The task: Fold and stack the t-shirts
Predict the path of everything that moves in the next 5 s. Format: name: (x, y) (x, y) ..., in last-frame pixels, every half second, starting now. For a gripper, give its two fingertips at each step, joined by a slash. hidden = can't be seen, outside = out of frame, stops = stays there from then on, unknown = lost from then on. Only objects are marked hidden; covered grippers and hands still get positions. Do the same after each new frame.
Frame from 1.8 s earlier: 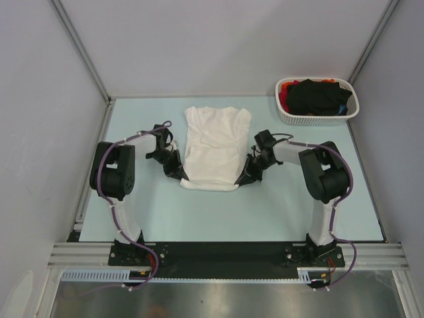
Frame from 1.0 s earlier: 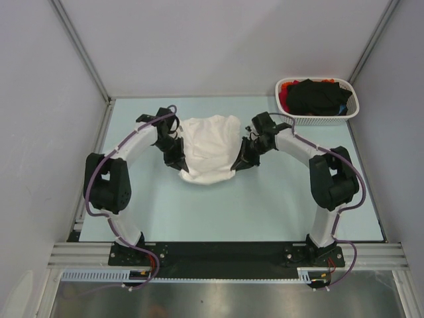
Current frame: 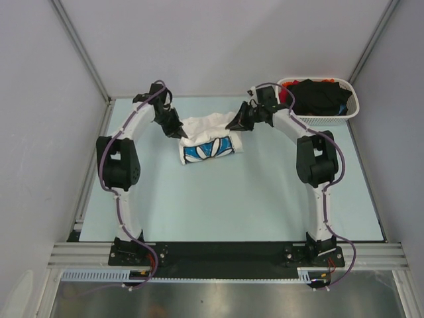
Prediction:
robot's left gripper: (187, 138)/(187, 138) (187, 134)/(187, 134) (181, 133)/(195, 121) (190, 120)/(190, 120) (197, 133)/(197, 133) (197, 126)/(197, 126) (196, 126)/(196, 126) (195, 132)/(195, 132) (187, 133)/(196, 120) (173, 148)/(187, 135) (169, 157)/(184, 145)
robot's right gripper: (228, 129)/(228, 129) (226, 124)/(226, 124) (226, 116)/(240, 125) (230, 106)/(230, 106) (218, 121)/(218, 121) (217, 116)/(217, 116) (220, 121)/(220, 121) (214, 113)/(214, 113) (225, 128)/(225, 128) (238, 112)/(238, 112) (247, 116)/(247, 116)

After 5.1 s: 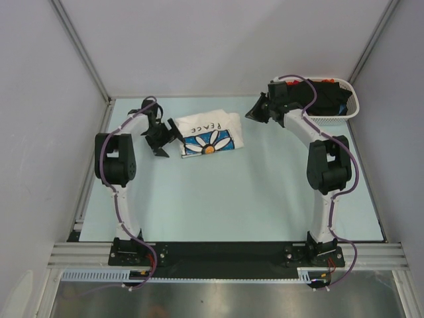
white t-shirt with daisy print: (209, 133) (211, 133) (207, 134) (178, 136) (149, 142) (140, 143) stops
robot's left gripper: (170, 156)/(185, 144) (191, 145)/(195, 143) (187, 145)/(187, 145) (156, 148)/(156, 148) (127, 152)/(127, 152) (106, 158)/(125, 149) (120, 136)/(120, 136) (133, 149)/(133, 149) (114, 164)/(114, 164) (110, 154)/(110, 154) (112, 149)/(112, 149)
robot's right gripper: (247, 116)/(247, 116) (249, 115)/(249, 115) (251, 112)/(251, 112) (258, 110)/(258, 110) (264, 113)/(264, 113) (262, 116)/(262, 116) (256, 119)/(256, 119) (218, 120)/(218, 120) (210, 133)/(210, 133) (217, 140)/(217, 140) (219, 139)/(219, 139)

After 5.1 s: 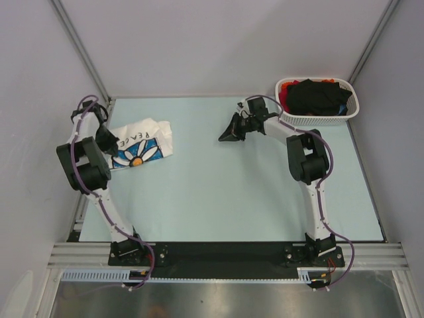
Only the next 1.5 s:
white t-shirt with daisy print: (138, 144) (136, 146) (133, 149) (131, 149)
robot's left gripper: (116, 156)/(116, 156) (112, 164)/(112, 164) (100, 163)/(100, 163) (98, 155)/(115, 139)
robot's right gripper: (220, 140)/(220, 140) (223, 140)/(223, 140) (224, 140)/(224, 140) (231, 138)/(231, 138)

